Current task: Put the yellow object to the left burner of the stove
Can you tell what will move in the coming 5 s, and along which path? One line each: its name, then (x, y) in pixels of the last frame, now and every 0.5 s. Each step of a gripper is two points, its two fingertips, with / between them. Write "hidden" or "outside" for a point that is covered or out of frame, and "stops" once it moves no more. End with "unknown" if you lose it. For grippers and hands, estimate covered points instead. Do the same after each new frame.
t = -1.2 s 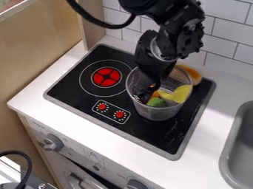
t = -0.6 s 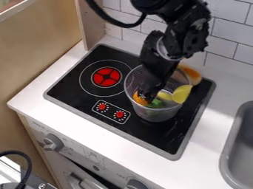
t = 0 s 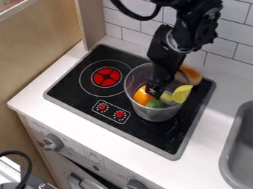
yellow and gray spoon: (173, 95) (177, 95) (186, 93) (188, 91) (184, 82) (174, 66) (145, 57) (102, 61) (84, 64) (87, 77) (89, 90)
metal mesh strainer: (157, 93) (159, 93) (168, 93) (169, 94) (167, 95) stops
orange toy carrot with green top: (148, 99) (149, 98) (156, 95) (157, 97) (156, 100) stops
black robot gripper: (157, 102)/(163, 84) (168, 109)/(174, 90) (176, 109)/(181, 92) (180, 107)/(183, 93) (177, 99)/(180, 87) (167, 86)/(171, 73) (135, 76)/(140, 65) (94, 76)/(102, 66) (79, 78)/(88, 68) (83, 82)/(100, 66) (86, 86)/(112, 64)

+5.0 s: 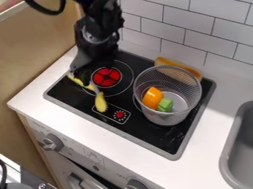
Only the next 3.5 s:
black robot gripper: (86, 86)/(112, 64) (92, 73)/(118, 57) (112, 73)/(137, 56) (133, 78)/(159, 59) (153, 86)/(180, 65) (154, 82)/(193, 66) (144, 69)/(183, 62) (133, 56)/(173, 59)

